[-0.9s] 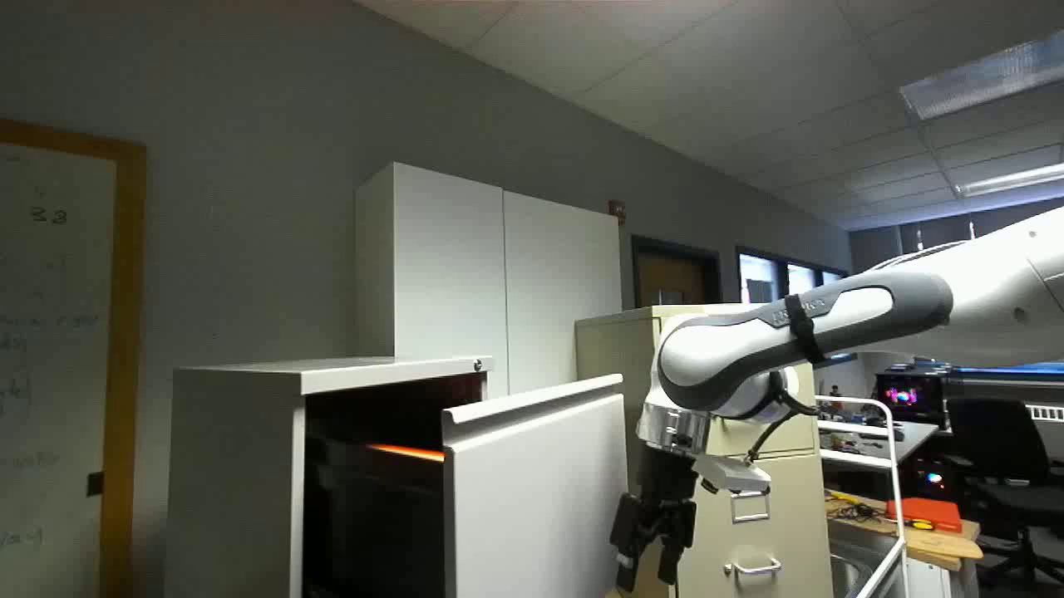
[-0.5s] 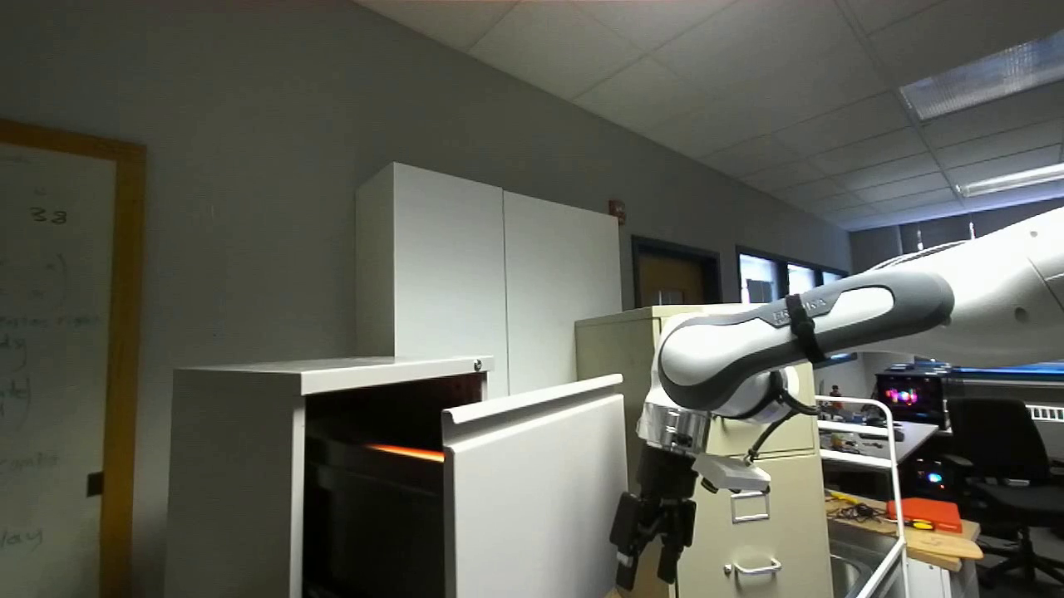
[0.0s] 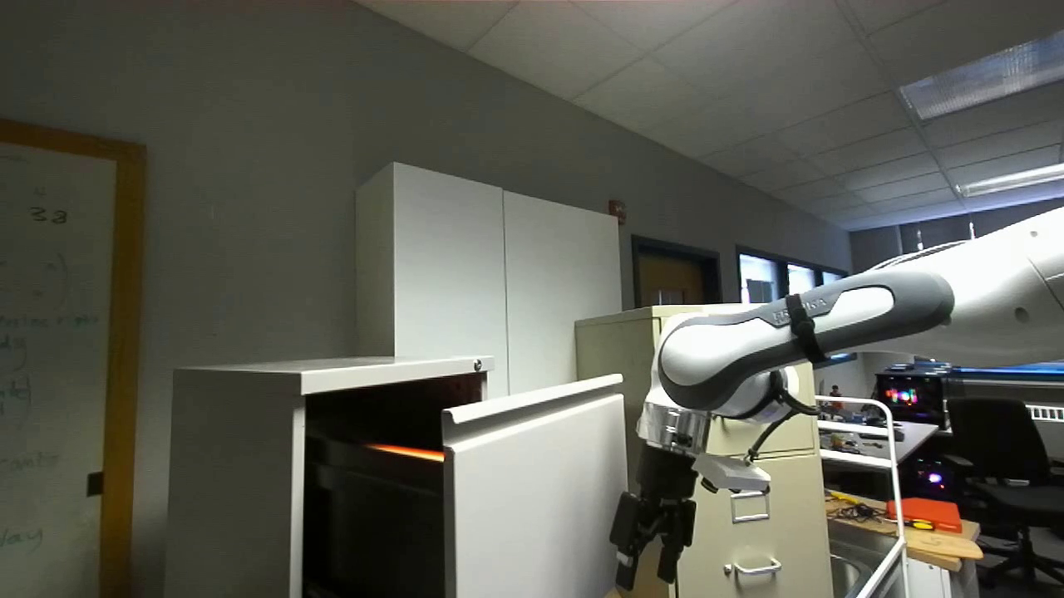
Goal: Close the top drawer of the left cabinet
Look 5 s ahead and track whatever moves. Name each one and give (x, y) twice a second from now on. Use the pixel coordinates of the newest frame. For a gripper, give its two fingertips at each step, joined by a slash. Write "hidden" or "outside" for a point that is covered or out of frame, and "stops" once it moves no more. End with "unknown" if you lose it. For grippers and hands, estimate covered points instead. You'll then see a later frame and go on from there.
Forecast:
gripper: (664, 582)/(625, 587) (665, 581)/(627, 587) (664, 576)/(626, 582) (661, 572)/(623, 578) (661, 574)/(623, 580) (656, 577)/(624, 583) (639, 585)/(629, 587) (628, 572)/(628, 572) (623, 568)/(623, 569) (576, 550)/(576, 550) (530, 528)/(530, 528)

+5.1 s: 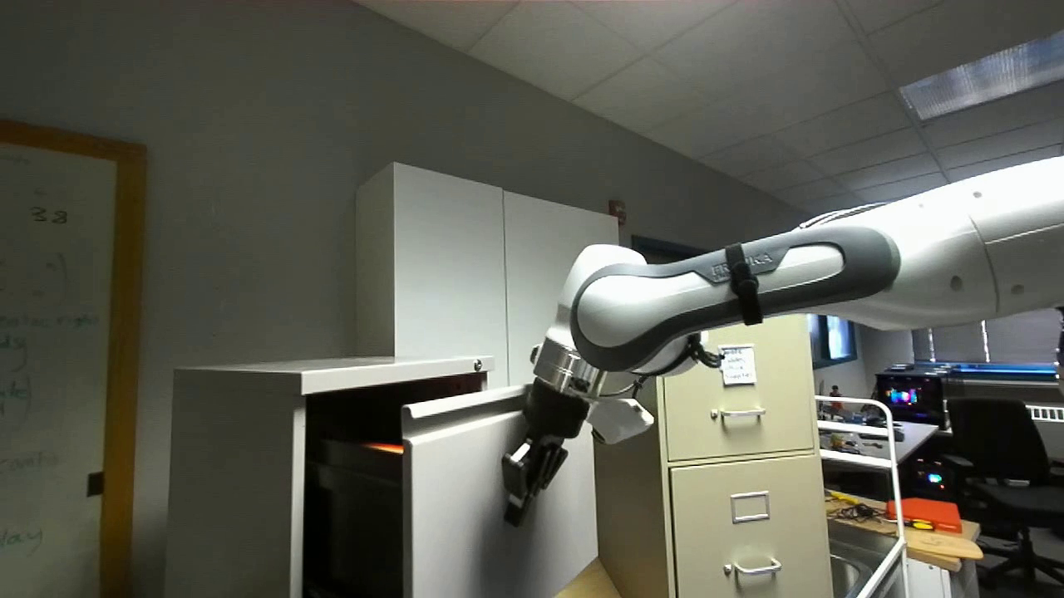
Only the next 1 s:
light gray metal drawer: (454, 495) (423, 489) (396, 483)
gripper: (516, 519)/(515, 519) (457, 499)/(457, 499) (408, 516)/(408, 516)

